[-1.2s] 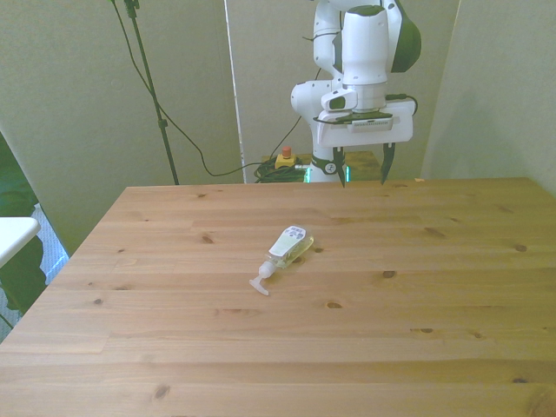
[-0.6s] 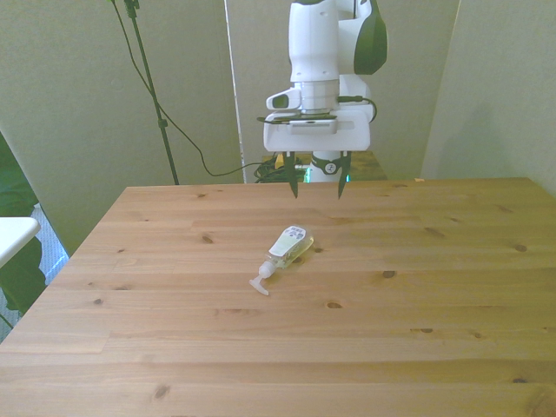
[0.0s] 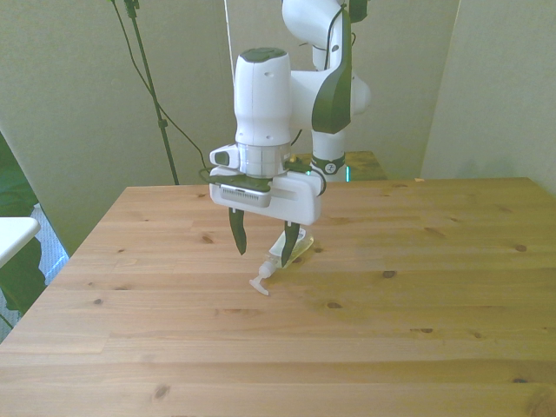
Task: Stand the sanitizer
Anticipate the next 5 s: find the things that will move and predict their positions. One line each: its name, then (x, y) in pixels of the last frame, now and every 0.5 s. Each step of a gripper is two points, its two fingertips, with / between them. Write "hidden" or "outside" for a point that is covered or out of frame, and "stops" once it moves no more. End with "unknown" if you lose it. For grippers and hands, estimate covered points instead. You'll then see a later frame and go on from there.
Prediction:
clear sanitizer pump bottle: (286, 254) (286, 254) (286, 254) (286, 254) (283, 256) (277, 256) (251, 246) (267, 255) (278, 261) (279, 259) (281, 258)
robot gripper: (242, 255)/(282, 267) (234, 272)/(273, 287) (238, 280)/(269, 293) (247, 283)/(263, 289) (248, 280)/(257, 286) (244, 261)/(252, 266) (226, 210)/(235, 216) (250, 215)/(258, 222) (264, 221)/(272, 228) (259, 217)/(274, 226) (259, 214)/(285, 229)

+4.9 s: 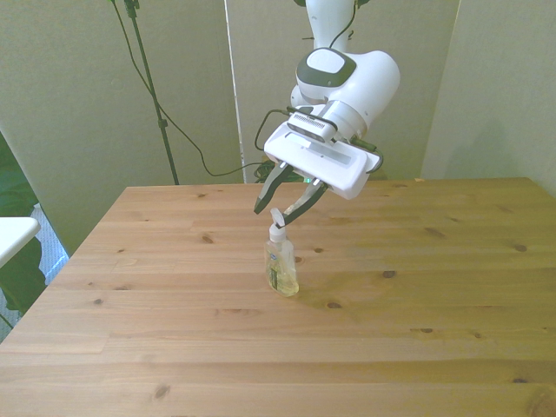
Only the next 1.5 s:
robot gripper: (255, 213)/(278, 227) (273, 217)/(311, 238) (289, 208)/(331, 222) (275, 182)/(317, 190)

